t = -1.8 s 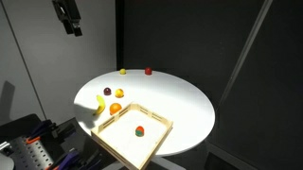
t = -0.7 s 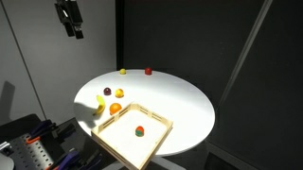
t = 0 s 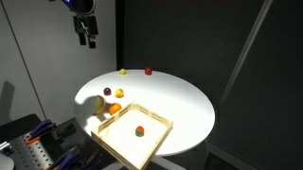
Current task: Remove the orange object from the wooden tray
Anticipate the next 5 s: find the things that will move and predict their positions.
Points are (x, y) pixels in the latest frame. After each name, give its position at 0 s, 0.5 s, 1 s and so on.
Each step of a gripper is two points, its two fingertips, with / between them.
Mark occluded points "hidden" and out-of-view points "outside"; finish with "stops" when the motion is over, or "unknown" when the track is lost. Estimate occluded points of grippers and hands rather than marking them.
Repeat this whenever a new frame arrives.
gripper: (92, 49)/(84, 46) (107, 56)/(96, 52) (124, 61)/(111, 57) (133, 71)/(120, 66) (139, 79)/(127, 73) (141, 81)/(130, 76) (141, 81)/(131, 75) (142, 83)/(131, 77) (147, 89)/(135, 82) (149, 98)/(136, 90) (148, 108)/(135, 101)

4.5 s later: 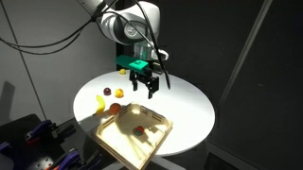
orange-red toy strawberry: (140, 131) (140, 131) (140, 131) (140, 131) (140, 131) (140, 131) (140, 130) (141, 129) (142, 128) (138, 119) (133, 109)
gripper: (149, 98)/(136, 91) (148, 109)/(135, 102) (146, 121)/(133, 113) (146, 128)/(134, 119) (147, 131)/(136, 122) (149, 133)/(137, 124) (148, 134)/(138, 127) (146, 134)/(141, 129) (147, 131)/(141, 126) (146, 121)/(140, 117) (142, 109)/(136, 105)

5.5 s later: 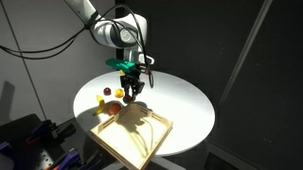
orange-red toy strawberry: (128, 99) (120, 97) (117, 96) (117, 95) (116, 94) (116, 93) (117, 91) (120, 92) (122, 95) (124, 99) (125, 101)
gripper: (133, 101)/(127, 97) (125, 98)/(119, 95) (121, 98)/(116, 95) (121, 96)/(116, 93) (121, 95)/(116, 93) (121, 95)/(116, 92) (121, 92)/(116, 89) (125, 92)/(121, 90) (127, 95)/(122, 93) (127, 100)/(122, 98) (129, 100)/(120, 96)

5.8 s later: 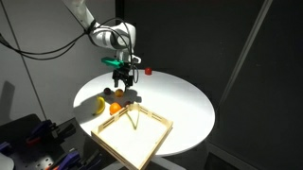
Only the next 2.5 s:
gripper: (126, 92)/(117, 88) (121, 88)/(112, 83) (117, 83)/(108, 78) (113, 77)/(103, 71) (112, 72)/(101, 67) (112, 72)/(101, 67)

